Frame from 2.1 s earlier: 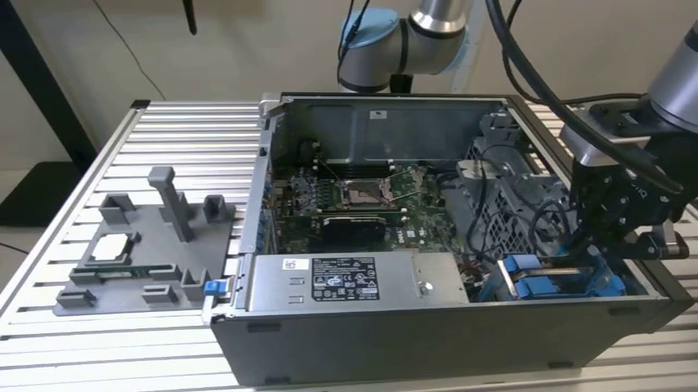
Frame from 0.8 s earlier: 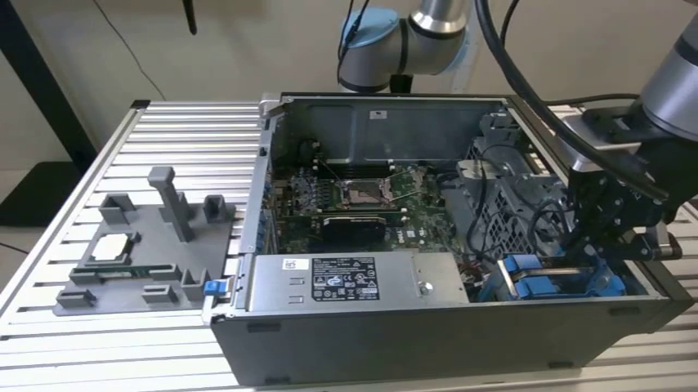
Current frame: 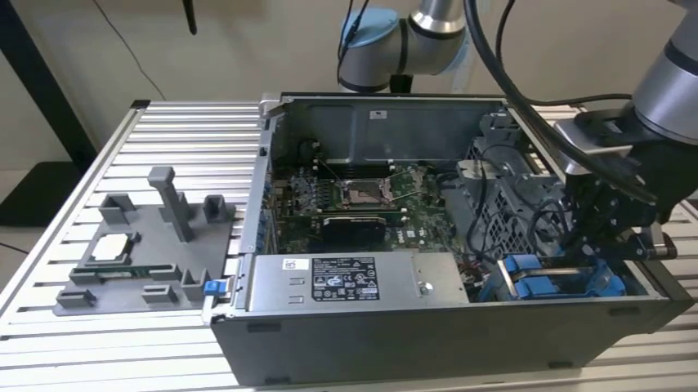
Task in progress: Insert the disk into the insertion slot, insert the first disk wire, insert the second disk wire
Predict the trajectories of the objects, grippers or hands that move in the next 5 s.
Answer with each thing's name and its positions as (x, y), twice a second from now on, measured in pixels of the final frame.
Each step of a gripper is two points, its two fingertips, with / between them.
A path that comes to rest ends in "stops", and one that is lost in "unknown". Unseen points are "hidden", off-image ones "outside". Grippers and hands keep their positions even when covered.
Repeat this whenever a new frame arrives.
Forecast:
gripper: (572, 256)/(572, 256) (569, 258)/(569, 258) (556, 221)/(597, 288) (563, 211)/(607, 278) (570, 200)/(616, 267) (576, 190)/(625, 258) (587, 185)/(635, 253) (595, 179)/(641, 247) (594, 182)/(639, 250) stops

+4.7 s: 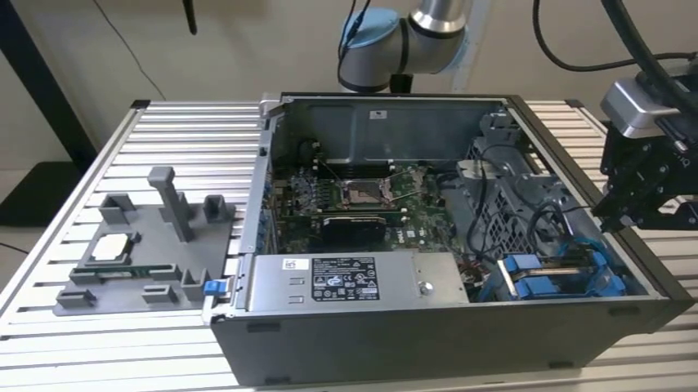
gripper: (593, 184)/(638, 251) (591, 186)/(635, 253) (591, 187)/(634, 255) (596, 188)/(641, 257) (601, 192)/(647, 262) (598, 189)/(639, 259) (605, 225)/(605, 225) (602, 221)/(602, 221) (602, 221)/(602, 221) (603, 220)/(603, 220) (610, 211)/(610, 211)

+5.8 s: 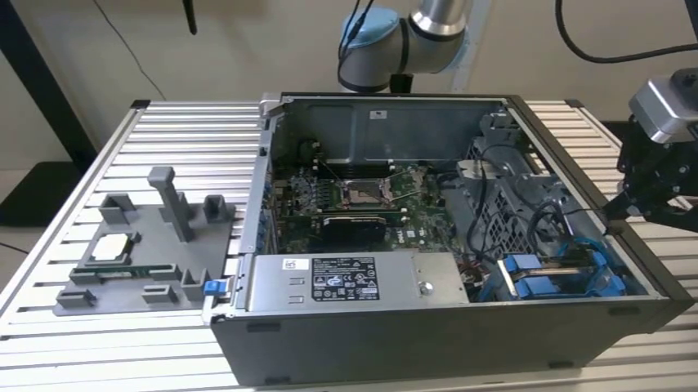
black disk cable: (562, 217) (562, 217) (562, 217) (562, 217) (562, 217) (561, 208) (554, 205) (549, 204) (543, 206) (539, 208) (536, 211)
gripper: (605, 174)/(645, 246) (603, 183)/(642, 255) (603, 191)/(642, 264) (600, 195)/(638, 268) (604, 189)/(641, 263) (604, 177)/(643, 251) (594, 172)/(632, 247) (579, 170)/(615, 246) (563, 169)/(596, 245) (544, 169)/(575, 245) (533, 169)/(563, 245)

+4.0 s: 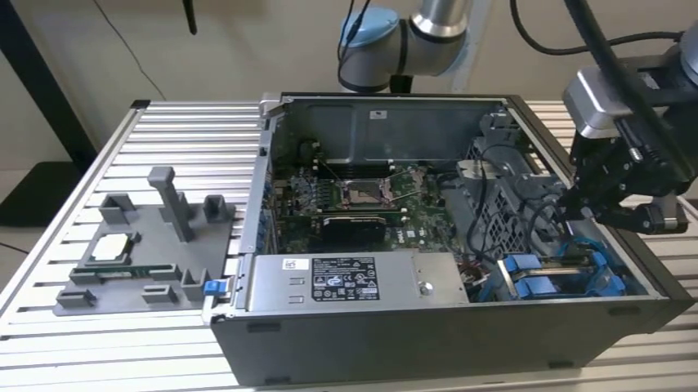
black disk cable: (543, 206) (539, 208) (536, 211) (536, 214) (538, 218) (544, 218) (551, 219) (559, 218) stops
gripper: (563, 169)/(596, 245) (544, 169)/(575, 245) (533, 169)/(563, 245) (534, 171)/(565, 247) (542, 213)/(542, 213) (544, 213)/(544, 213) (562, 212)/(562, 212) (579, 202)/(590, 225) (586, 178)/(625, 255) (600, 184)/(642, 263) (612, 192)/(655, 271)

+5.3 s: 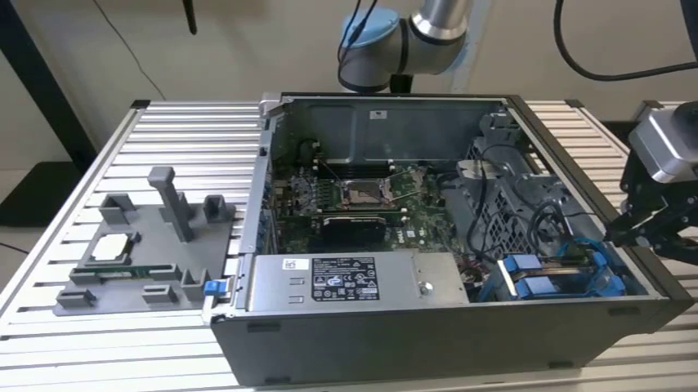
black disk cable: (562, 218) (562, 218) (562, 218) (562, 218) (560, 216) (559, 215) (558, 213) (557, 212) (554, 210) (551, 208) (547, 206)
gripper: (611, 194)/(654, 274) (610, 195)/(650, 274) (609, 194)/(647, 272) (608, 196)/(644, 274) (616, 238)/(616, 238) (616, 238)/(616, 238) (615, 235)/(615, 235) (606, 231)/(606, 231) (596, 228)/(596, 228) (590, 224)/(590, 224) (585, 219)/(585, 219)

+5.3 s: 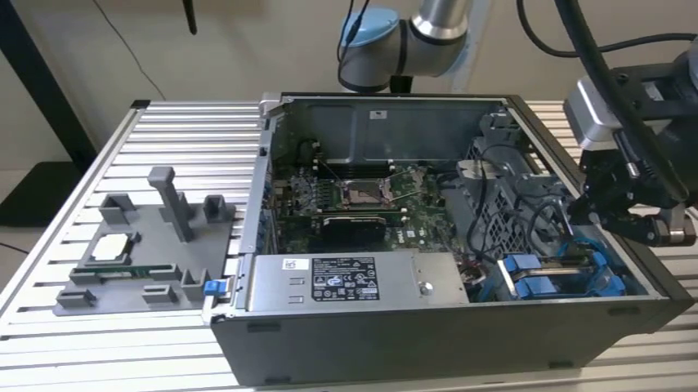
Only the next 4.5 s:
black disk cable: (545, 205) (543, 209) (540, 213) (537, 216) (535, 220) stops
gripper: (579, 217)/(579, 217) (564, 220)/(564, 220) (563, 228)/(563, 228) (564, 236)/(564, 236) (562, 243)/(562, 243) stops

